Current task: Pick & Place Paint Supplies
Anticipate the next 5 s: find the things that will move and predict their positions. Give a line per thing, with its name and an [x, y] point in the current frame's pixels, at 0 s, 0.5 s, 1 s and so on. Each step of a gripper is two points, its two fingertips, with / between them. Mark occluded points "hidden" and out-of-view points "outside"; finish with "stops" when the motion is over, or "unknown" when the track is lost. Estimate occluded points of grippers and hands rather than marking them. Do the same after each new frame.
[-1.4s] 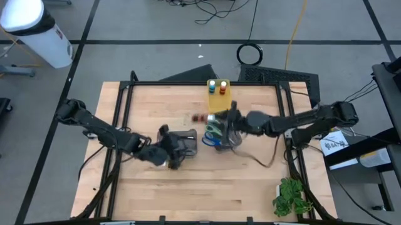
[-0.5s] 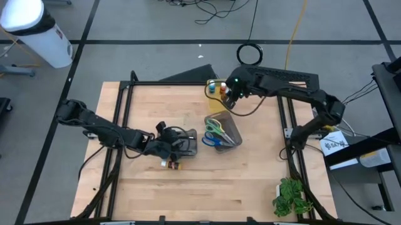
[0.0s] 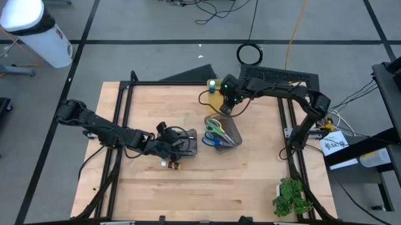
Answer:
yellow paint bottle: [172, 165] hidden hidden hidden hidden hidden hidden hidden hidden [169, 184] [193, 181]
robot's left gripper: [182, 134]/[186, 142] [182, 135]/[186, 143] [182, 155]/[183, 164] [182, 164]/[182, 173] [180, 163]/[181, 171] [181, 175]/[181, 184] [146, 161]/[145, 170] [126, 168]/[122, 176] [132, 172]/[132, 181] [156, 176]/[156, 181] [203, 180]/[202, 186]
robot's right gripper: [225, 102]/[227, 99] [223, 103]/[228, 97] [220, 104]/[225, 96] [211, 131]/[213, 119] [212, 145]/[212, 132] [211, 156]/[211, 143] [212, 159]/[211, 146] [213, 159]/[212, 147] [213, 159]/[212, 147] [214, 166]/[212, 154] [210, 176]/[207, 164]

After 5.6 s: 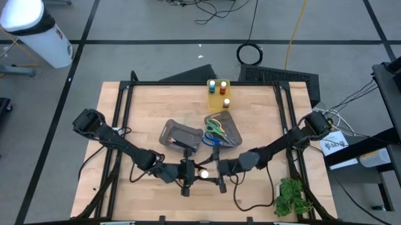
yellow paint bottle: [203, 174] [200, 168] [199, 164] [203, 166] [204, 169] [204, 163] [205, 164] [205, 165] [206, 165] [203, 161] [203, 136]
robot's left gripper: [207, 170]/[207, 176] [206, 168]/[206, 175] [197, 165]/[196, 172] [195, 174]/[195, 181] [193, 169]/[191, 182] [200, 162]/[198, 175] [209, 155]/[208, 167] [209, 159]/[208, 171] [210, 161]/[208, 171] [208, 159]/[207, 165] [204, 131]/[205, 137]
robot's right gripper: [198, 177]/[196, 164] [197, 172]/[197, 167] [197, 169]/[197, 163] [198, 170]/[198, 165] [199, 171]/[198, 166] [199, 166]/[199, 161] [200, 168]/[200, 163] [200, 168]/[200, 163] [200, 168]/[200, 163] [201, 170]/[201, 161] [213, 166]/[212, 153]

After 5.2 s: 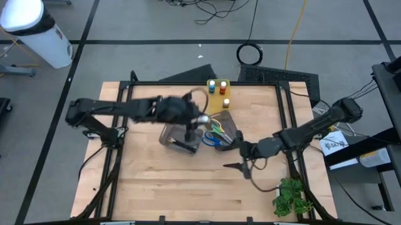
yellow paint bottle: [205, 121] [215, 101] [214, 103] stops
robot's left gripper: [207, 115]/[208, 121] [217, 95]/[218, 99] [214, 97]/[215, 101] [213, 98]/[216, 106] [168, 68]/[173, 85] [137, 108]/[134, 124] [156, 116]/[154, 129] [158, 119]/[157, 133] stops
robot's right gripper: [222, 165]/[220, 151] [230, 157]/[229, 144] [229, 154]/[228, 142] [229, 154]/[228, 142] [229, 155]/[229, 142] [229, 155]/[229, 142] [229, 150]/[230, 137] [247, 139]/[246, 127] [251, 128]/[253, 118] stops

